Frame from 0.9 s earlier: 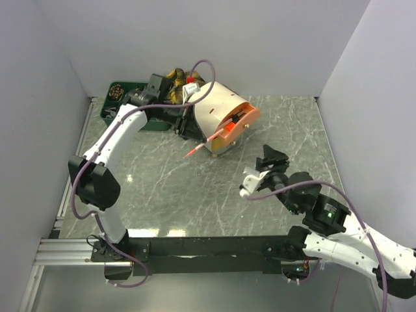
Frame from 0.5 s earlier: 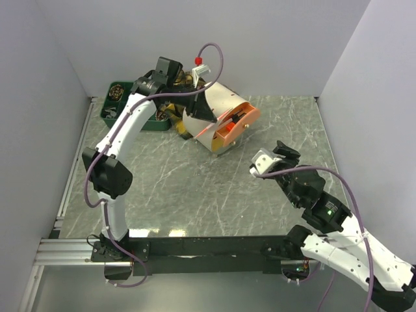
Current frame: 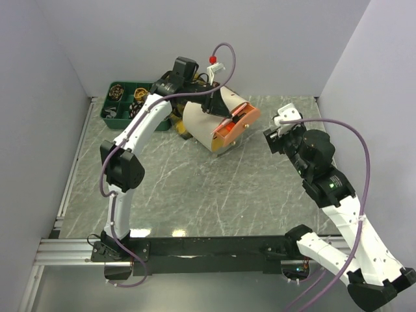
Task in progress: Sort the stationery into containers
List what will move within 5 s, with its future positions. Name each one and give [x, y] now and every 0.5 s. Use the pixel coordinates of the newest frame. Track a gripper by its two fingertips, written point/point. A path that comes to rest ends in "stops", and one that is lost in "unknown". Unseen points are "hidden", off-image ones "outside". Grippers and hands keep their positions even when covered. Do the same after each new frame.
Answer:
cream cylindrical drawer unit: [216, 118] [216, 118] [216, 118] [216, 118] [216, 118] [216, 118] [216, 118] [216, 118] [216, 118] [209, 123] [198, 129]
orange drawer: [237, 123] [237, 123] [237, 123] [237, 123] [234, 123] [231, 122] [229, 121] [228, 121] [228, 121] [215, 129] [198, 136]
robot's left gripper: [232, 116]/[232, 117] [238, 114]/[238, 114] [241, 113]/[244, 115] [222, 87]/[229, 92] [164, 110]/[175, 113] [153, 115]/[165, 118] [152, 117]/[165, 118] [157, 128]/[170, 126] [171, 122]/[184, 120] [166, 124]/[179, 121] [150, 126]/[166, 122]
robot's right gripper: [268, 130]/[284, 122] [265, 136]/[281, 128] [265, 137]/[281, 130] [257, 136]/[263, 133] [244, 122]/[244, 122] [237, 114]/[238, 114] [236, 112]/[236, 112] [261, 87]/[263, 87] [248, 103]/[249, 103] [237, 119]/[237, 119] [242, 124]/[259, 120]

